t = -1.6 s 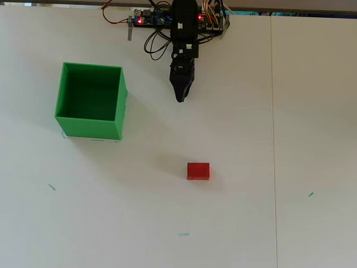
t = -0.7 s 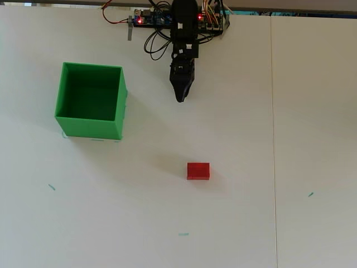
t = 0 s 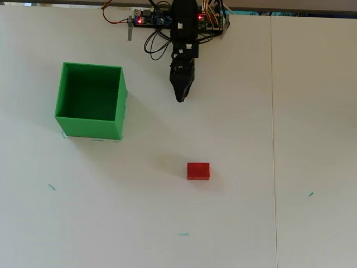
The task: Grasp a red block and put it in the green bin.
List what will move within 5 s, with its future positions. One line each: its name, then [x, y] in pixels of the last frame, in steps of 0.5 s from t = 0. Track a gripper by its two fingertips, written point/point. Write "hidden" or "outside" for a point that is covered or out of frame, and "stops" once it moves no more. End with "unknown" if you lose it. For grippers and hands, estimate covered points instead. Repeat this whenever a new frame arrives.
black robot gripper: [180, 101]/[181, 100] [181, 101]/[182, 100] [182, 102]/[184, 100] [183, 112]/[184, 111] [184, 130]/[185, 128] [195, 155]/[195, 150] [217, 166]/[214, 155] [212, 177]/[209, 161] [200, 180]/[199, 162] [197, 182]/[196, 162] [194, 180]/[194, 161]

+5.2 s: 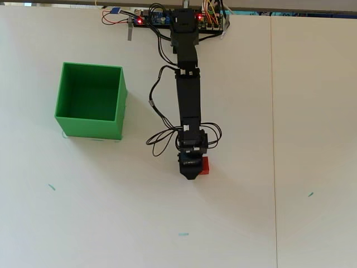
red block: [198, 166] [178, 159] [134, 133] [83, 83] [74, 66] [79, 84] [84, 102] [85, 106] stops
black robot gripper: [191, 178]/[192, 160] [170, 165]/[175, 153] [126, 135]/[132, 126] [75, 81]/[84, 75] [64, 63]/[75, 60] [64, 60]/[75, 57] [63, 58]/[75, 54] [83, 56]/[91, 51] [131, 46]/[135, 43] [166, 67]/[167, 65] [165, 84]/[166, 83]

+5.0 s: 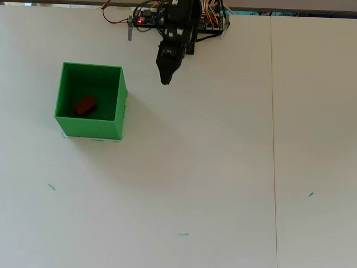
black robot gripper: [165, 84]/[166, 83] [166, 94]/[168, 92] [170, 100]/[171, 99] [177, 101]/[178, 100] [182, 102]/[184, 100] [186, 102]/[187, 100] stops

